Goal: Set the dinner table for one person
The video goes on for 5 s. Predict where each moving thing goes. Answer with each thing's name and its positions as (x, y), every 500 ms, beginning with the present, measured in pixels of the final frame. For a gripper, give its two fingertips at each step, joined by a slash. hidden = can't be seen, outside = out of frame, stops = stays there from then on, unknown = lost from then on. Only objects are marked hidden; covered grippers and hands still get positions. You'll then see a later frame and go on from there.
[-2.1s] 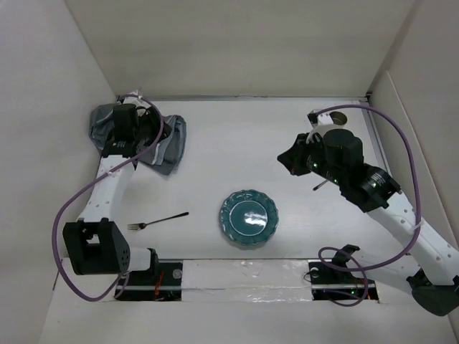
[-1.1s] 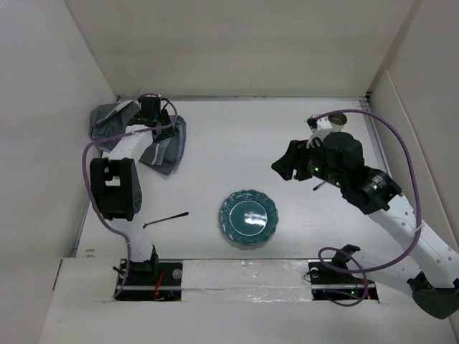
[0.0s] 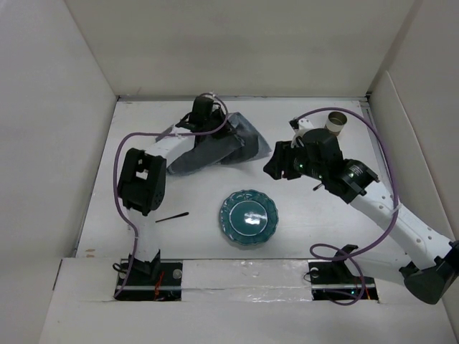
grey striped cloth placemat: (215, 144) (229, 135) (237, 138) (237, 138) (237, 138) (237, 138) (239, 138) (244, 140) (245, 147) stops
robot's left gripper: (234, 130)/(235, 130) (244, 104)/(247, 101) (233, 121)/(234, 121) (210, 153)/(227, 159) (157, 159)/(174, 149) (156, 161)/(164, 147) (158, 158)/(165, 143) (185, 160)/(190, 144) (209, 167)/(212, 149) (197, 170)/(202, 153) (204, 171)/(207, 153)
robot's right gripper: (263, 168)/(275, 166) (263, 163)/(282, 160) (273, 160)/(273, 160) (280, 164)/(287, 165) (266, 171)/(266, 171) (199, 167)/(215, 160) (204, 170)/(208, 168) (226, 154)/(226, 154) (236, 151)/(236, 151) (242, 140)/(242, 140) (241, 144)/(241, 144)

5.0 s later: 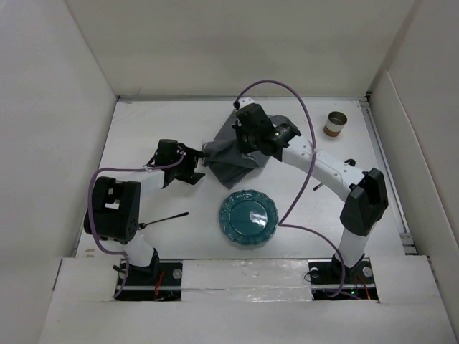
grey striped cloth placemat: (244, 148) (235, 115) (219, 60) (225, 131) (231, 142) (235, 141) (235, 138) (233, 121) (238, 96) (237, 106) (241, 144)
robot's left gripper: (203, 172)/(207, 155) (207, 138)/(207, 137) (185, 33)/(186, 31) (168, 161)/(183, 148) (167, 180)/(181, 169) (173, 168)/(175, 167) (165, 137)/(166, 136) (148, 78)/(149, 77) (154, 60)/(155, 58) (168, 127)/(169, 126) (175, 170)/(176, 169)
robot's right gripper: (241, 144)/(241, 144) (249, 132)/(249, 132) (268, 54)/(268, 54) (275, 155)/(275, 155) (287, 170)/(287, 170) (293, 175)/(293, 175) (300, 154)/(300, 154) (317, 98)/(317, 98) (313, 56)/(313, 56) (307, 130)/(307, 130) (302, 167)/(302, 167)

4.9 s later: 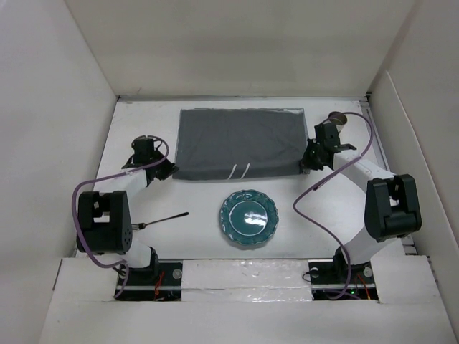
grey striped cloth placemat: (241, 143) (241, 145) (240, 151) stops
teal scalloped plate: (248, 217) (248, 217) (248, 217) (248, 217) (248, 217) (245, 216) (252, 218) (239, 169) (233, 148) (237, 158) (237, 158)
robot's left gripper: (175, 169)/(176, 168) (173, 179)/(174, 178) (170, 190)/(175, 185) (173, 159)/(174, 158) (178, 149)/(180, 148) (176, 144)/(178, 142) (163, 131)/(168, 128) (165, 135)/(171, 132) (172, 146)/(178, 143) (172, 152)/(179, 150) (175, 159)/(176, 159)
robot's right gripper: (302, 165)/(302, 165) (304, 179)/(305, 179) (299, 181)/(311, 185) (287, 194)/(289, 194) (268, 218)/(279, 224) (267, 218)/(269, 220) (273, 217)/(273, 217) (256, 162)/(256, 162) (252, 149)/(252, 149) (252, 158)/(262, 166) (323, 112)/(323, 112)

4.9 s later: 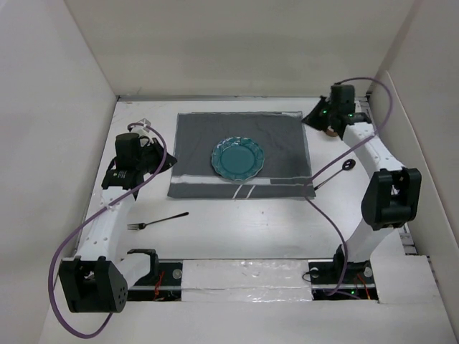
white and brown cup: (335, 124) (335, 124) (334, 124) (318, 113) (292, 105) (289, 118) (288, 120) (288, 120) (288, 120) (288, 120) hidden
black spoon: (334, 175) (334, 175) (334, 175) (334, 175) (334, 175) (334, 175) (334, 175) (334, 175) (335, 167) (334, 126) (291, 145)
robot's left gripper: (174, 159)/(176, 159) (173, 160)/(178, 159) (177, 165)/(181, 163) (177, 164)/(181, 163) (177, 165)/(181, 163) (177, 164)/(181, 163) (179, 164)/(183, 163) (183, 165)/(187, 163) stops
robot's right gripper: (304, 121)/(304, 121) (349, 112)/(356, 119) (347, 124)/(347, 124) (341, 118)/(341, 118) (304, 102)/(304, 102) (297, 117)/(299, 119) (326, 127)/(326, 127) (332, 172)/(340, 178) (335, 175)/(335, 175) (336, 133)/(336, 133) (273, 154)/(273, 154)

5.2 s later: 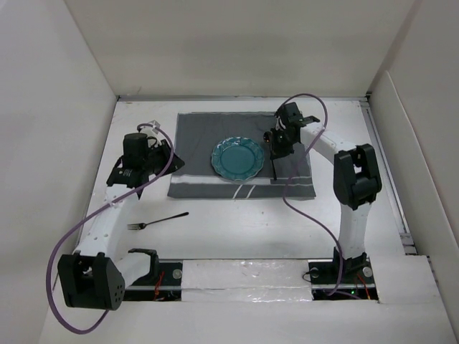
black fork: (158, 221) (158, 221) (158, 221) (158, 221) (158, 221) (158, 221) (158, 222) (159, 227) (171, 200) (189, 157) (196, 152)
robot's left gripper: (180, 163)/(183, 162) (189, 162)/(197, 160) (174, 194)/(175, 193) (153, 149)/(157, 145) (166, 128)/(173, 126) (178, 150)/(185, 149) (172, 152)/(181, 152) (169, 152)/(178, 150) (164, 149)/(174, 147) (171, 156)/(179, 154) (174, 160)/(183, 159)
robot's right gripper: (271, 158)/(271, 158) (273, 158)/(278, 159) (265, 151)/(265, 151) (228, 205)/(228, 205) (155, 223)/(161, 215) (149, 222)/(157, 208) (158, 225)/(163, 215) (162, 229)/(165, 224) (169, 214)/(169, 214) (193, 146)/(193, 146) (199, 156)/(199, 156)

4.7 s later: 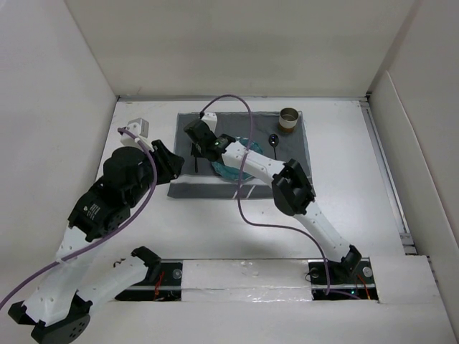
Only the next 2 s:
black fork: (196, 148) (197, 155) (197, 162) stops
robot's left gripper: (174, 160)/(183, 158) (175, 161)/(184, 160) (174, 161)/(184, 160) (161, 159)/(182, 156) (120, 142)/(147, 131)
robot's right gripper: (197, 149)/(197, 149) (199, 158)/(199, 158) (193, 162)/(202, 164) (199, 128)/(221, 131) (333, 112)/(349, 128)

